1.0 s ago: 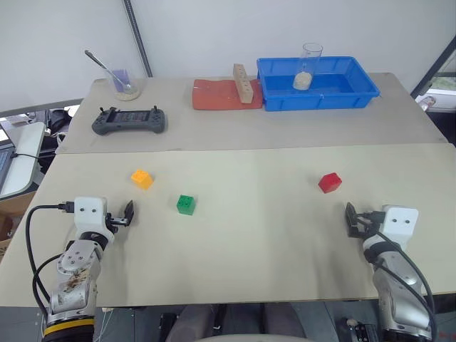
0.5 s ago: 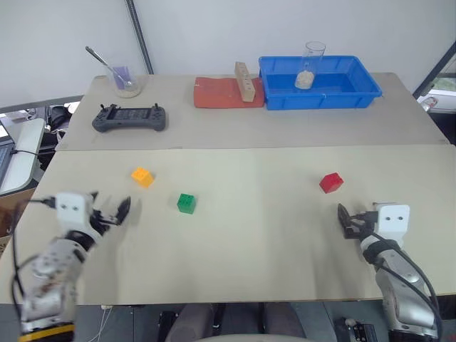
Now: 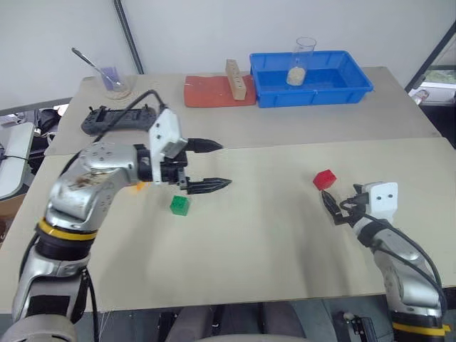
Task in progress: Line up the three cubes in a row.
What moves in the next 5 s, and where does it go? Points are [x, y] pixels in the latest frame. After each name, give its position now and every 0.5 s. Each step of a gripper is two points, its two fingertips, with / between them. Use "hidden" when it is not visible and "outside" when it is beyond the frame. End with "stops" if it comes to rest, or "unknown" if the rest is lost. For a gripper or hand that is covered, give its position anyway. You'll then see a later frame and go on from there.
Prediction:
red cube: [324, 180] [315, 183] [305, 186] [281, 206] [287, 204] [289, 204] [296, 206] [297, 207] [299, 207] [295, 205] [295, 205]
green cube: [180, 205] [178, 205] [177, 206] [179, 205] [178, 205] [177, 206] [185, 202] [187, 201] [187, 192] [249, 202] [264, 207]
yellow cube: [135, 180] [133, 180] [132, 180] [133, 179] [133, 179] [132, 180] [141, 176] [143, 175] [144, 174] [139, 176] [139, 176]
left gripper: [223, 147]/[232, 181] [225, 155]/[233, 190] [228, 163]/[233, 200] [220, 181]/[223, 219] [217, 191]/[221, 230] [209, 194]/[219, 231] [170, 194]/[196, 211] [171, 202]/[199, 211] [180, 192]/[192, 199] [243, 197]/[246, 211] [259, 202]/[261, 215]
right gripper: [322, 190]/[353, 185] [311, 192]/[334, 185] [300, 195]/[315, 185] [279, 215]/[284, 199] [286, 212]/[289, 196] [296, 221]/[293, 193] [266, 210]/[264, 177] [251, 202]/[252, 167] [261, 205]/[262, 170] [289, 217]/[291, 184] [291, 219]/[296, 186]

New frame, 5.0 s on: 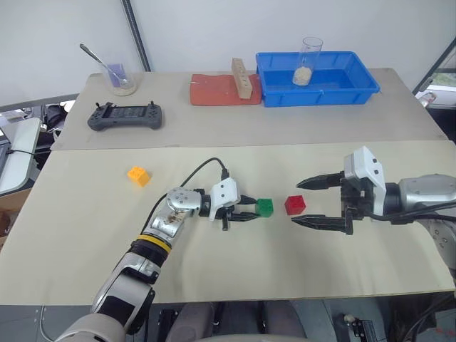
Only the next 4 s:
yellow cube: [139, 176] [139, 176] [128, 180] [130, 179] [137, 178] [175, 180] [221, 209] [227, 207] [234, 204]
left gripper: [259, 202]/[261, 215] [261, 194]/[265, 222] [181, 170]/[202, 192] [145, 168]/[168, 183] [132, 170]/[153, 178] [174, 172]/[188, 184] [224, 199]/[229, 218] [222, 192]/[226, 216] [219, 185]/[223, 213]
right gripper: [291, 219]/[296, 186] [291, 217]/[298, 183] [247, 195]/[252, 161] [232, 186]/[239, 152] [229, 180]/[238, 146] [252, 193]/[261, 160] [270, 213]/[276, 179] [278, 211]/[285, 179] [285, 210]/[294, 179]

